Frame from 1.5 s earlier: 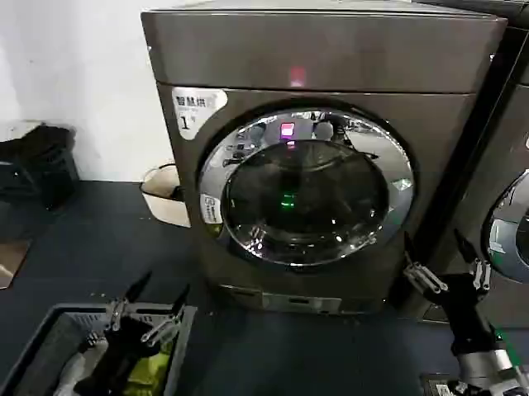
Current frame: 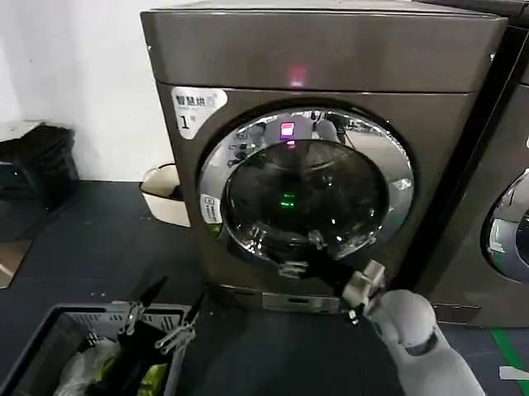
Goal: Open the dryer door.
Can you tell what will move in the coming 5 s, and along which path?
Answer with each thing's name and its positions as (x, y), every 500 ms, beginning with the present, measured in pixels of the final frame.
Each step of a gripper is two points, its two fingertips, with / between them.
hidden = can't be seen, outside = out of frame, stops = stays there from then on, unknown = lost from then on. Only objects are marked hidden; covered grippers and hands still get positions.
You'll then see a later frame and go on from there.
round glass dryer door with chrome rim: (306, 188) (306, 188) (306, 188) (306, 188) (306, 188) (305, 190) (304, 196) (304, 203) (303, 211) (305, 221) (310, 233)
left gripper: (167, 276)/(205, 290) (167, 276)/(206, 290) (167, 276)/(206, 290) (167, 276)/(207, 290) (170, 276)/(208, 290) (169, 276)/(207, 289) (159, 270)/(196, 284) (136, 256)/(169, 267) (130, 240)/(161, 248) (148, 222)/(175, 232) (176, 209)/(199, 222)
right gripper: (258, 252)/(286, 224) (242, 246)/(270, 218) (226, 239)/(254, 212) (212, 234)/(240, 207) (205, 231)/(231, 204) (196, 233)/(223, 203) (190, 250)/(217, 214) (196, 273)/(217, 229) (206, 301)/(218, 248) (226, 329)/(228, 277) (253, 353)/(247, 303)

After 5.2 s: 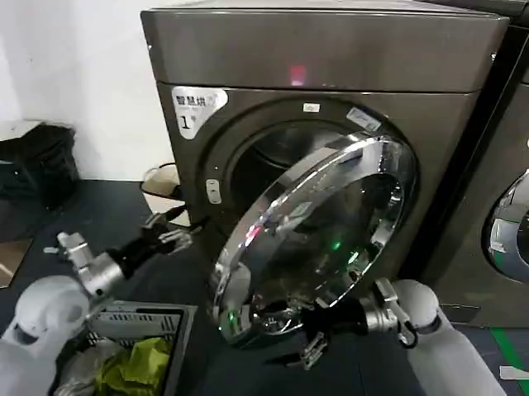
round glass dryer door with chrome rim: (312, 238) (317, 244) (338, 257) (372, 275) (422, 288) (477, 289) (493, 280) (497, 269) (501, 259) (503, 252) (503, 252)
left gripper: (187, 205)/(209, 219) (229, 218)/(250, 235) (270, 233)/(289, 255) (309, 249)/(327, 279) (354, 269)/(373, 306) (410, 282)/(431, 324) (450, 277)/(472, 320) (458, 267)/(482, 307) (466, 257)/(493, 295) (480, 247)/(509, 284) (457, 238)/(485, 277)
right gripper: (264, 362)/(256, 312) (327, 347)/(327, 302) outside outside outside outside outside outside outside outside outside

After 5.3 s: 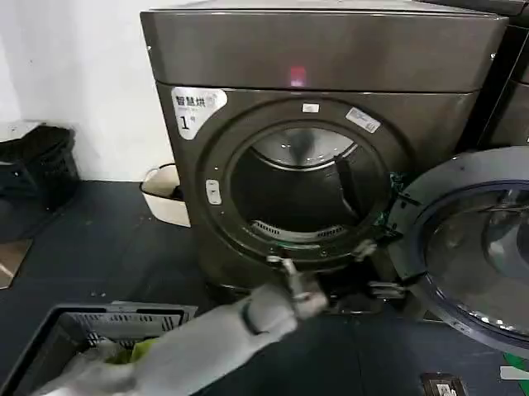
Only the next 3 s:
left gripper: (402, 235)/(427, 272) (308, 258)/(327, 294) (225, 294)/(230, 334) (156, 311)/(142, 351) (105, 318)/(92, 356) (91, 320)/(72, 356) (76, 322)/(53, 357)

